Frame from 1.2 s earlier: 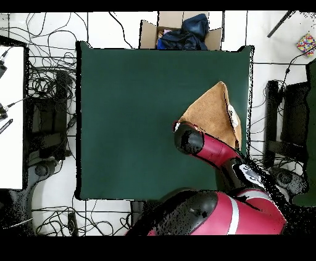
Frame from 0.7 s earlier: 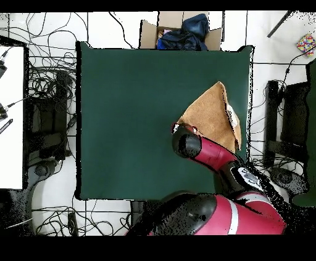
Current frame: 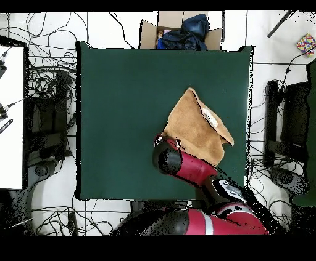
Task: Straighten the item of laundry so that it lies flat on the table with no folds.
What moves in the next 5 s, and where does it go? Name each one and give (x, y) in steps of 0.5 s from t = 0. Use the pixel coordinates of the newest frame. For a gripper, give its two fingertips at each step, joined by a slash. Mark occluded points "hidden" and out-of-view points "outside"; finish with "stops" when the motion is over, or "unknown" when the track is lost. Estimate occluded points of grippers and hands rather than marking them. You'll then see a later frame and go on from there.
tan towel: (196, 130) (189, 137) (182, 144) (172, 151) (166, 157) (163, 159) stops
gripper: (167, 136)/(167, 136) (159, 145)/(159, 145) (153, 152)/(153, 152) (143, 158)/(143, 158) (137, 165)/(137, 165) (133, 164)/(140, 167) (134, 163)/(142, 167) (142, 159)/(149, 163) (156, 149)/(164, 153) (168, 141)/(176, 144) (179, 140)/(187, 143)

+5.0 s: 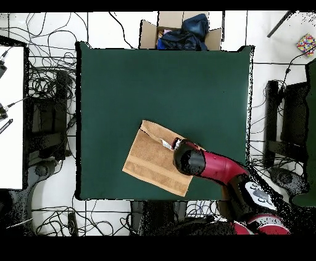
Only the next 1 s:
gripper: (179, 140)/(187, 143) (195, 143)/(203, 147) (206, 147)/(214, 151)

